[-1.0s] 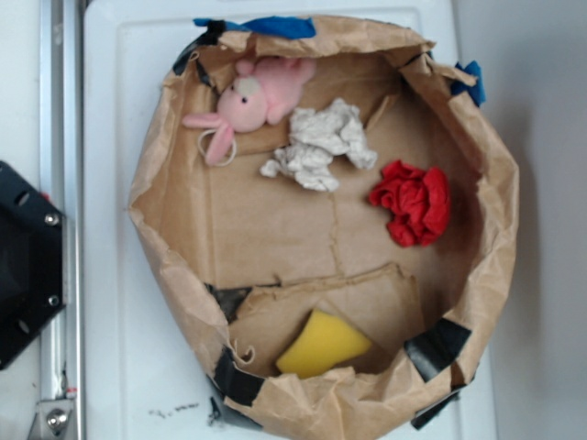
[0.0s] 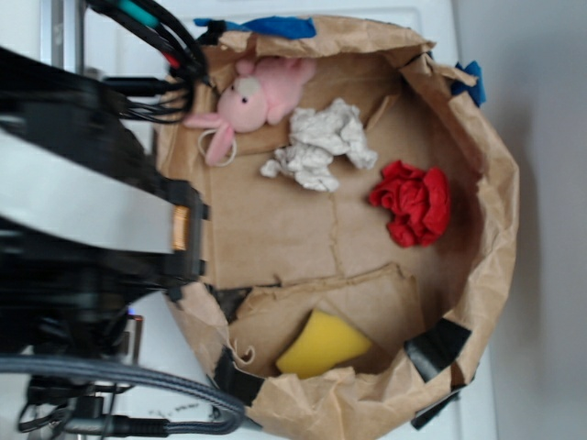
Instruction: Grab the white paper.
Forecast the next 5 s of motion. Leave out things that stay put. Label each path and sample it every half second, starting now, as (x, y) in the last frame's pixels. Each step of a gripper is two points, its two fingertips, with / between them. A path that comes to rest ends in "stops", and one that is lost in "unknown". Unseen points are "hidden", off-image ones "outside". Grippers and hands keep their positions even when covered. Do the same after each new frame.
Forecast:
black robot gripper: (138, 270)/(138, 179) (193, 240)/(203, 153) (249, 210)/(268, 127) (305, 180)/(334, 101) (320, 170)/(349, 94) (325, 166)/(352, 92) (330, 172)/(356, 101) (336, 182)/(359, 112) (310, 183)/(330, 117) (303, 173)/(317, 130) (305, 162)/(312, 140)

